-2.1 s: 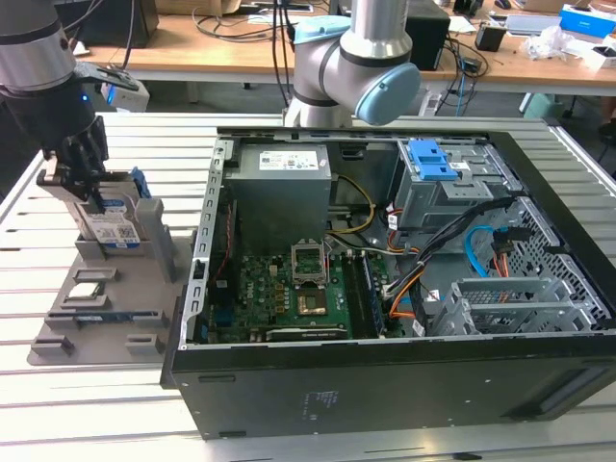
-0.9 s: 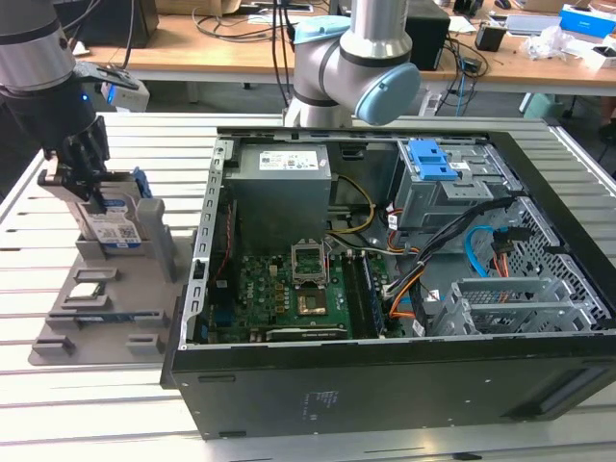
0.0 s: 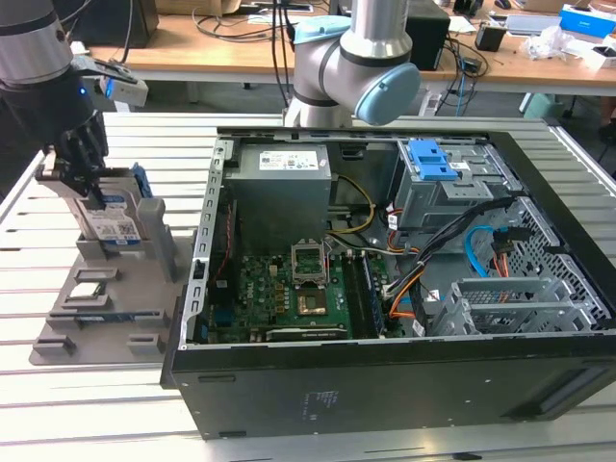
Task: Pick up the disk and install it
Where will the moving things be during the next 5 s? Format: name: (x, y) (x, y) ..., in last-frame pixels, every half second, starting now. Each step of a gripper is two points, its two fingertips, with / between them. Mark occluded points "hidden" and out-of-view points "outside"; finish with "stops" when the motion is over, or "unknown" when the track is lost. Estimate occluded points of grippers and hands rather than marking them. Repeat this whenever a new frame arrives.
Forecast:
hard disk in blue caddy: (110, 209) (108, 204) (107, 199) (105, 193) (102, 186) (100, 180) (98, 172) (95, 165) (93, 158) (91, 152) (88, 142)
black robot gripper: (95, 208)/(101, 196) (94, 204)/(99, 192) (91, 198)/(97, 186) (89, 192)/(94, 180) (86, 185)/(91, 173) (83, 178)/(89, 166) (80, 170)/(86, 159) (76, 163)/(83, 151) (73, 156)/(80, 144) (70, 149)/(77, 138) (65, 139)/(73, 127)

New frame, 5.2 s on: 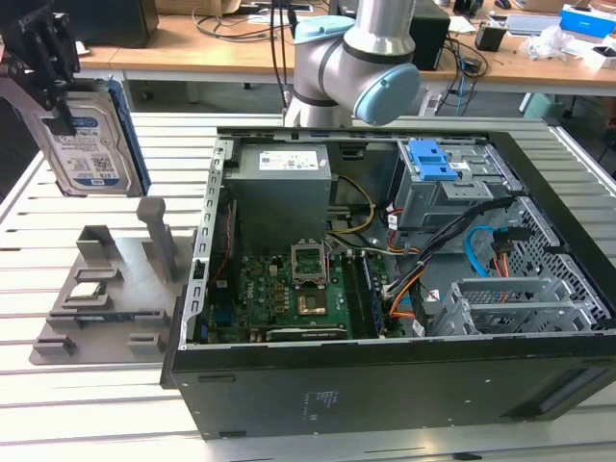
hard disk in blue caddy: (87, 138) (84, 129) (81, 119) (78, 110) (75, 100) (72, 90) (68, 76) (63, 62) (60, 52) (57, 44) (55, 36)
black robot gripper: (64, 135)/(71, 123) (59, 125)/(67, 114) (55, 115)/(63, 104) (51, 105)/(59, 94) (47, 96)/(55, 85) (42, 85)/(51, 74) (36, 70)/(45, 60) (29, 56)/(39, 46) (24, 44)/(34, 35) (20, 35)/(30, 25) (16, 25)/(27, 16)

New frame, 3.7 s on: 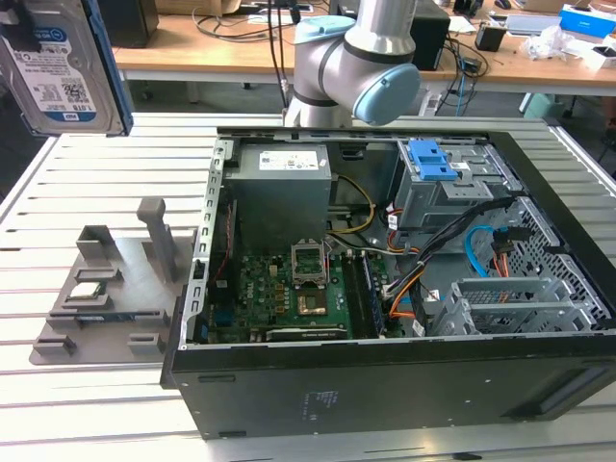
hard disk in blue caddy: (62, 57) (59, 49) (56, 40) (54, 32) (51, 24) (65, 24) (79, 25) (93, 25) (110, 26) (127, 26) (144, 27)
black robot gripper: (27, 50)/(37, 40) (23, 40)/(33, 31) (19, 31)/(29, 22) (15, 21)/(25, 12) (11, 12)/(21, 3) (26, 12)/(36, 4) (41, 13)/(51, 4) (57, 13)/(65, 5) (76, 14)/(84, 5) (95, 14)/(102, 6) (114, 15)/(120, 6)

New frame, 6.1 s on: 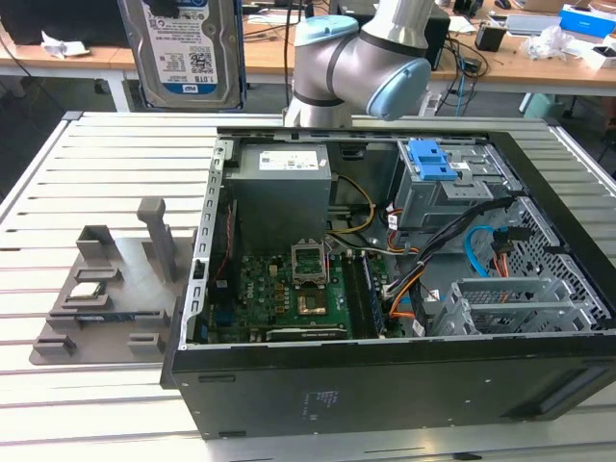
hard disk in blue caddy: (188, 27) (216, 28) (240, 28) (259, 28) (277, 29) (300, 30) (317, 30) (335, 30) (355, 31) (371, 31) (386, 32)
black robot gripper: (165, 16)/(169, 8) (196, 18)/(200, 9) (224, 18)/(227, 10) (245, 19)/(247, 10) (266, 19)/(267, 11) (290, 20)/(290, 11) (309, 21)/(309, 12) (329, 21)/(328, 13) (350, 22)/(348, 13) (367, 23)/(364, 14) (384, 23)/(381, 15)

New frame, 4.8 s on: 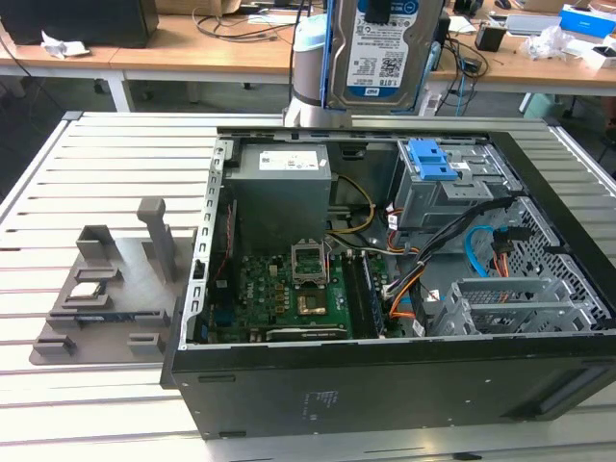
hard disk in blue caddy: (379, 32) (397, 32) (415, 32) (432, 33) (456, 33) (478, 34) (490, 35) (492, 36) (496, 40) (503, 46) (507, 51)
black robot gripper: (376, 23)/(373, 14) (396, 24)/(392, 15) (414, 24)/(410, 16) (433, 25)/(428, 16) (458, 26)/(453, 18) (483, 27)/(476, 19) (496, 28)/(489, 19) (498, 29)/(491, 20) (502, 33)/(495, 24) (509, 40)/(503, 30) (515, 45)/(508, 36)

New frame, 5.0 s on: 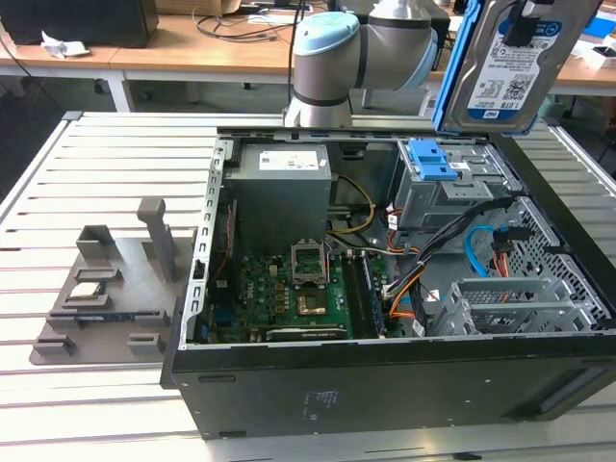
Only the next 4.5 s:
hard disk in blue caddy: (507, 51) (512, 55) (517, 60) (524, 67) (530, 74) (537, 81) (544, 88) (550, 95) (556, 101) (562, 107)
black robot gripper: (515, 45)/(508, 36) (520, 50)/(513, 40) (526, 55)/(519, 46) (533, 62)/(525, 51) (540, 68)/(532, 57) (547, 75)/(539, 64) (555, 82)/(547, 71) (562, 88)/(553, 77) (568, 94)/(560, 83) (575, 100)/(566, 89)

